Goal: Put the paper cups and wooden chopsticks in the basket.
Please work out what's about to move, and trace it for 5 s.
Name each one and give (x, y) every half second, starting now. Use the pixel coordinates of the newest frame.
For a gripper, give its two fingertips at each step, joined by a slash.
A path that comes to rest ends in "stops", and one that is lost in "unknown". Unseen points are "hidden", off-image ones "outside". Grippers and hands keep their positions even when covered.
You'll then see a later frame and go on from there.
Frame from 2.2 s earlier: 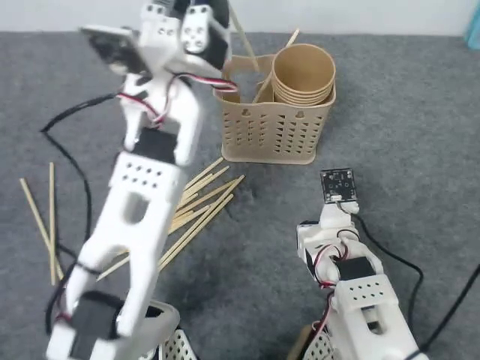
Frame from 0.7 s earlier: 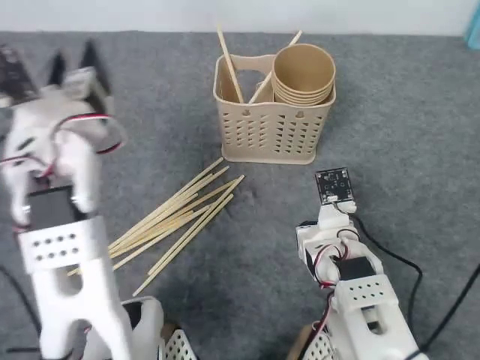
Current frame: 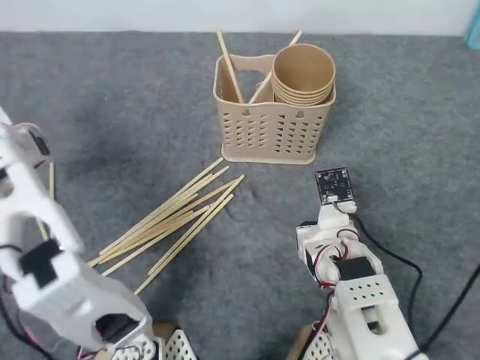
wooden chopstick: (234, 79) (234, 78) (234, 77) (233, 77) (233, 76) (233, 76) (233, 76) (233, 76) (233, 77) (228, 86) (227, 89)
wooden chopstick: (53, 223) (53, 223) (47, 219) (41, 215) (38, 200) (36, 176) (101, 147) (163, 41) (214, 49) (231, 75) (248, 88)
left gripper: (17, 150)/(45, 151) (36, 174)/(57, 173) (24, 166)/(39, 164) (12, 157)/(20, 156) (6, 141)/(12, 140) (4, 120)/(10, 119) (69, 87)/(77, 85) (122, 11)/(131, 10) (198, 0)/(205, 0) (216, 36)/(232, 37) (167, 56)/(187, 54)

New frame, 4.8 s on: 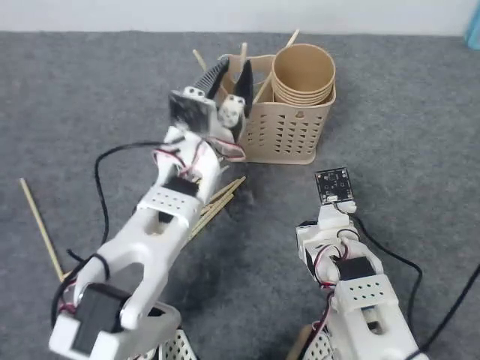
wooden chopstick: (224, 92) (230, 84) stops
wooden chopstick: (241, 92) (259, 83) (265, 80) stops
wooden chopstick: (44, 234) (44, 234) (44, 234) hidden hidden hidden hidden hidden (108, 128) (155, 53) (185, 68)
left gripper: (227, 58)/(248, 59) (77, 53)/(96, 45) (7, 117)/(20, 108) (5, 182)/(23, 175) (8, 194)/(26, 188) (7, 191)/(17, 187) (2, 181)/(8, 178) (12, 147)/(19, 144) (66, 66)/(74, 63) (118, 4)/(126, 4) (162, 21)/(170, 21)

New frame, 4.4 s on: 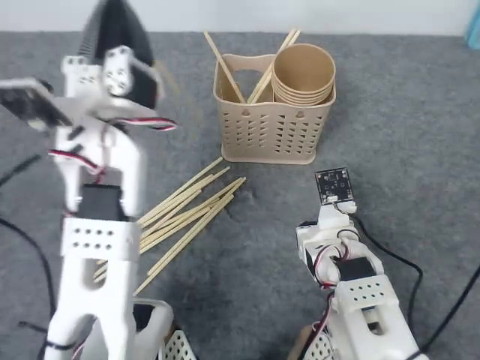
wooden chopstick: (149, 49) (179, 65) (209, 80) (221, 84) (222, 79) (222, 75) (222, 75) (222, 75) (224, 78) stops
left gripper: (109, 0)/(117, 0) (154, 18)/(161, 18) (198, 36)/(205, 36) (197, 78)/(210, 79) (167, 136)/(190, 139) (137, 193)/(169, 200) (168, 180)/(193, 188) (171, 180)/(187, 189) (175, 179)/(188, 187) (178, 178)/(188, 186) (172, 182)/(178, 187)

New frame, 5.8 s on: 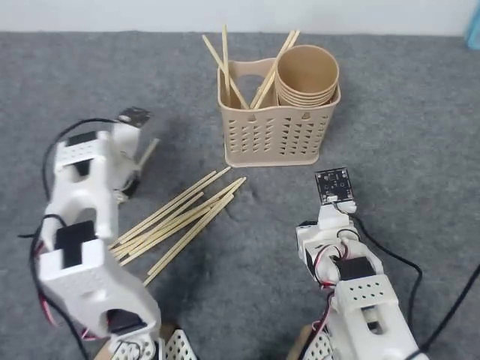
wooden chopstick: (123, 193) (116, 203) (113, 206) (113, 203) (115, 205) hidden (95, 173) hidden (117, 104) (165, 62) (229, 162)
left gripper: (122, 191)/(128, 195) (113, 198)/(122, 201) (112, 188)/(126, 191) (117, 166)/(138, 169) (121, 169)/(138, 171) (115, 165)/(121, 166) (91, 148)/(98, 148) (81, 120)/(89, 119) (91, 71)/(98, 70) (121, 51)/(128, 51) (193, 15)/(200, 15)

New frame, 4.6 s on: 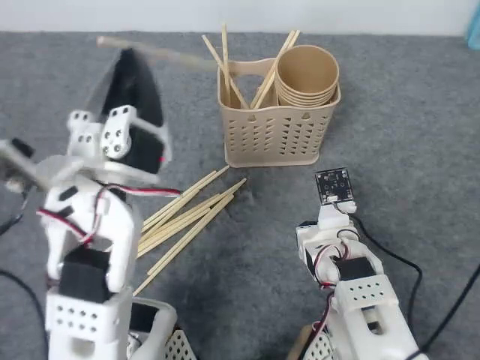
wooden chopstick: (171, 56) (238, 178) (243, 186) (245, 185) (245, 185) (245, 185) (247, 189) (251, 196) (259, 182) (254, 104) (251, 45)
left gripper: (125, 49)/(132, 48) (203, 10)/(210, 10) (155, 82)/(162, 81) (97, 161)/(105, 159) (70, 197)/(87, 193) (78, 197)/(97, 190) (80, 196)/(99, 189) (80, 196)/(99, 189) (80, 196)/(99, 189) (83, 196)/(101, 188) (85, 195)/(103, 187)
right gripper: (301, 227)/(311, 223) (301, 227)/(311, 223) (302, 219)/(311, 216) (302, 211)/(311, 208) (279, 179)/(293, 175) (247, 157)/(268, 153) (241, 155)/(258, 153) (244, 153)/(253, 153) (248, 150)/(256, 148) (238, 70)/(247, 69) (233, 8)/(242, 7)

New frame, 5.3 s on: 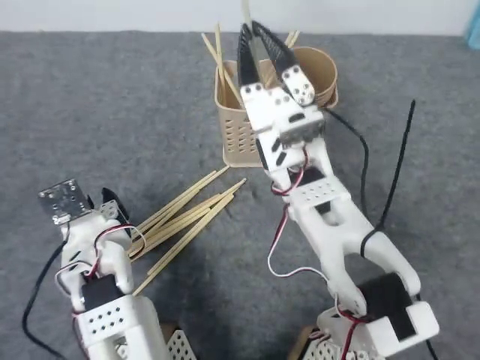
wooden chopstick: (257, 58) (257, 84) (241, 79) (241, 79) (241, 79) (241, 78) (242, 75) stops
wooden chopstick: (163, 213) (163, 213) (163, 213) (163, 213) (163, 213) (163, 213) (163, 213) (155, 208) (114, 197) (81, 193) (92, 204)
wooden chopstick: (154, 216) (154, 216) (154, 216) (154, 216) (154, 216) (154, 216) (154, 216) (147, 215) (111, 210) (80, 212) (92, 224)
wooden chopstick: (144, 236) (144, 236) (144, 236) (144, 236) (144, 236) (144, 236) (144, 236) (142, 232) (137, 220) (135, 216) (135, 216)
left gripper: (85, 195)/(103, 187) (85, 195)/(103, 187) (85, 195)/(103, 187) (94, 200)/(113, 194) (105, 192)/(127, 187) (147, 185)/(166, 190) (180, 190)/(191, 200) (173, 190)/(179, 195) (122, 182)/(128, 185) (78, 180)/(88, 182) (79, 179)/(100, 180)
right gripper: (245, 25)/(253, 22) (251, 47)/(273, 37) (293, 30)/(311, 28) (310, 155)/(316, 151) (324, 218)/(331, 216) stops

